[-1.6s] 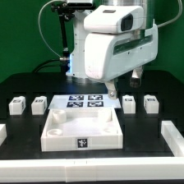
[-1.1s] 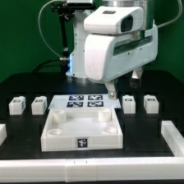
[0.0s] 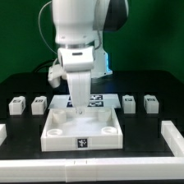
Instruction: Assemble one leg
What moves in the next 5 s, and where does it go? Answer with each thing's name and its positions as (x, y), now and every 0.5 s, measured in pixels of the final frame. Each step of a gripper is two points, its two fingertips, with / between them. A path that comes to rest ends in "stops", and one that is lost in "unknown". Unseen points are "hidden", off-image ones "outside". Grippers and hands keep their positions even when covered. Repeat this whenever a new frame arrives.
white square tabletop: (82, 128) (82, 128) (85, 129) (91, 132) (103, 136) (131, 143) stops
gripper: (80, 114)/(77, 103) (78, 118)/(78, 110) (78, 114)/(78, 113) (78, 115)/(78, 113) (99, 123)/(99, 122) (121, 128)/(120, 126) (120, 130)/(118, 125) (121, 134)/(117, 121) (121, 124)/(120, 113) (139, 94)/(151, 87) (139, 94)/(162, 89)

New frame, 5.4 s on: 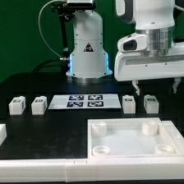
white table leg with tags: (151, 104) (151, 104) (151, 104) (151, 104) (152, 104) (155, 104) (149, 76) (161, 70) (160, 69) (158, 77) (162, 98)
gripper: (143, 94)/(170, 92) (143, 94)/(169, 94) (142, 93)/(167, 94) (143, 100)/(168, 102) (149, 101)/(162, 102) (150, 101)/(161, 102) (144, 75)/(156, 75) (154, 68)/(167, 67) (152, 65)/(167, 64) (156, 67)/(171, 65) (152, 96)/(170, 94)

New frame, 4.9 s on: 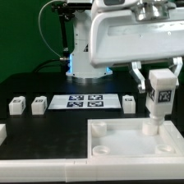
white table leg with tags: (161, 96) (167, 105) (169, 115) (167, 125) (168, 131) stops
gripper: (149, 90)/(167, 88) (156, 101)/(174, 99) (158, 110)/(175, 108) (157, 119)/(173, 117) (158, 126)/(174, 123) (151, 127)/(181, 123) (148, 128)/(182, 123) (147, 117)/outside (147, 129)/outside (156, 126)/(179, 126) (164, 123)/(179, 127)

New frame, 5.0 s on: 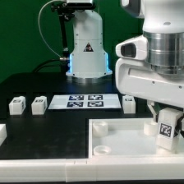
white table leg with tags: (168, 133) (168, 133) (167, 133) (166, 133) (166, 133) (165, 133) (164, 133) (165, 133) (166, 133) (168, 133) (168, 133)
gripper: (164, 123)/(179, 127) (165, 123)/(176, 128) (161, 117)/outside (147, 124)/outside (150, 127)/outside (160, 126)/(177, 125) (154, 126)/(172, 125) (157, 124)/(173, 126) (170, 121)/(174, 127) (156, 122)/(181, 131) (151, 124)/outside

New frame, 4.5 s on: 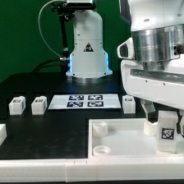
gripper: (156, 122)/(181, 131) (151, 124)/outside (160, 125)/(182, 127) (166, 122)/(175, 129) (167, 123)/(173, 130) (153, 122)/outside (146, 125)/outside (156, 125)/(174, 128) (158, 124)/(167, 131) (160, 123)/(163, 130) (154, 123)/outside

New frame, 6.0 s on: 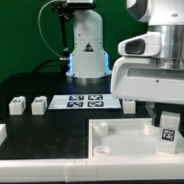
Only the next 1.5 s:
gripper: (161, 126)/(179, 128) (161, 124)/(171, 130) (165, 123)/(165, 130) (165, 121)/(165, 133)

